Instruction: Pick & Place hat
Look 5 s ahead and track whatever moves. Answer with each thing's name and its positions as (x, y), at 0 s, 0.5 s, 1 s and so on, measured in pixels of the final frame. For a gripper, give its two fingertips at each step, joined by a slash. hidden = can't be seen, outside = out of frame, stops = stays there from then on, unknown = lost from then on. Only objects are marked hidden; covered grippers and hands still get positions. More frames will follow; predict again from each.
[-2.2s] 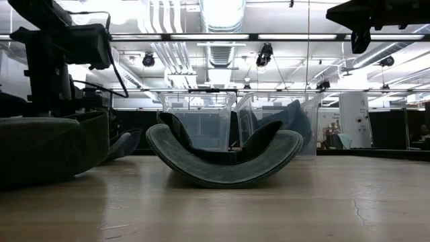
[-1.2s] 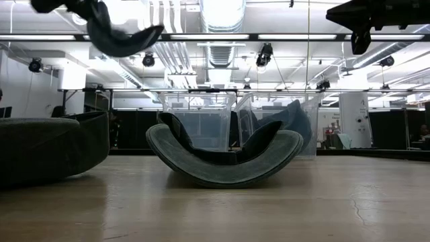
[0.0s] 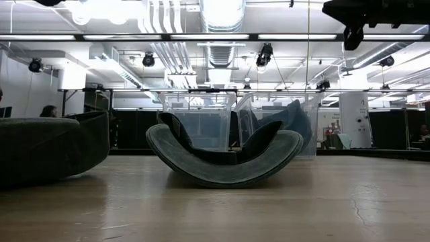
blue visor hat: hidden hidden hidden hidden (259, 17) (256, 17) (255, 17) (258, 19) (257, 27) (263, 53) (269, 77)
robot's left gripper: outside outside outside (231, 8)/(231, 8) (234, 12)/(234, 11) (232, 11)/(232, 11) (231, 12)/(231, 12) (229, 13)/(233, 12) (211, 18)/(222, 18) (176, 18)/(187, 18) (145, 33)/(157, 30)
robot's right gripper: (323, 7)/(322, 10) (319, 13)/(318, 15) (316, 18)/(315, 20) outside/(317, 0) outside/(300, 8) (277, 4)/(280, 13) (267, 12)/(268, 13) (272, 12)/(272, 13) (274, 20)/(274, 20) (284, 46)/(284, 46) (283, 75)/(284, 75)

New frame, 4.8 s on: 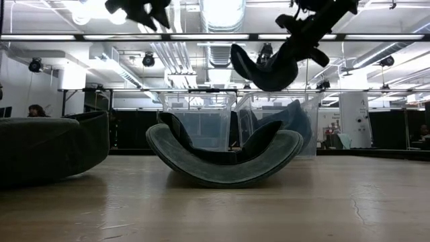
blue visor hat: (266, 69) (270, 83) (276, 103) (279, 114) (278, 117) stops
robot's left gripper: (155, 27)/(167, 25) (141, 35)/(152, 31) (141, 34)/(152, 31) (141, 34)/(152, 31) (143, 32)/(154, 28) (147, 36)/(158, 31) (155, 37)/(164, 30) (162, 36)/(169, 24) (165, 47)/(174, 32) (151, 87)/(167, 72) (162, 100)/(183, 84)
robot's right gripper: (281, 65)/(281, 65) (285, 80)/(286, 80) (281, 88)/(285, 90) (290, 77)/(295, 80) (283, 77)/(284, 78) (282, 109)/(282, 109) (292, 49)/(292, 49) (333, 20)/(333, 20) (335, 33)/(335, 33) stops

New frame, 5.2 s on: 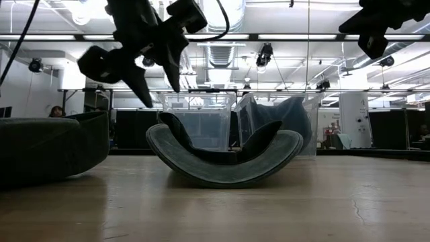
dark green visor hat: (224, 157) (224, 157) (220, 157) (219, 116) (219, 65) (218, 13) (210, 39) (197, 79) (202, 99) (200, 102) (198, 107)
robot's left gripper: (149, 101)/(172, 88) (152, 131)/(178, 121) (157, 151)/(181, 143) (181, 119)/(181, 119) (196, 6)/(196, 6) outside (185, 27)/(185, 27) (177, 67)/(177, 67) (179, 81)/(179, 81) (179, 86)/(181, 85) (179, 86)/(181, 85)

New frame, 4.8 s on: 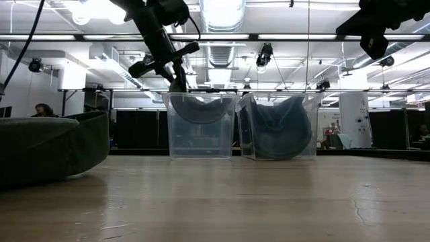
dark green visor hat: (198, 104) (198, 111) (198, 122) (199, 138) stops
robot's left gripper: (179, 86)/(181, 85) (178, 86)/(182, 84) (171, 85)/(181, 81) (172, 67)/(181, 61) (190, 16)/outside (129, 47)/(144, 37) (16, 63)/(45, 63) outside outside outside outside

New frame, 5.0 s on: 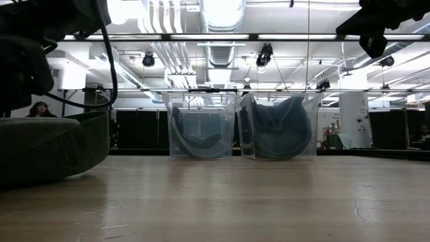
dark green visor hat: (46, 149) (46, 149) (57, 148) (71, 153) (144, 112) (184, 41) (188, 1) hidden (165, 8) (177, 9) (194, 41)
robot's left gripper: outside outside outside outside (95, 105)/(96, 105) (158, 35)/(158, 34) outside outside outside outside (170, 38)/(170, 38)

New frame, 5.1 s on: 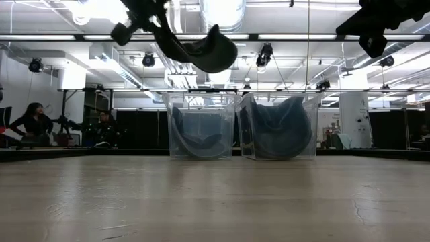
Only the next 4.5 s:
dark green visor hat: (198, 48) (204, 91) (200, 99) (202, 112) (202, 120) (203, 120) (203, 122) (203, 124) (204, 124) (202, 129)
robot's left gripper: (173, 41)/(173, 41) (180, 81)/(180, 80) (174, 85)/(175, 85) (177, 96)/(177, 96) (177, 98)/(180, 96) (175, 99)/(178, 97) (180, 97)/(183, 95) (178, 98)/(187, 91) (187, 75)/(195, 68) (190, 111)/(199, 105)

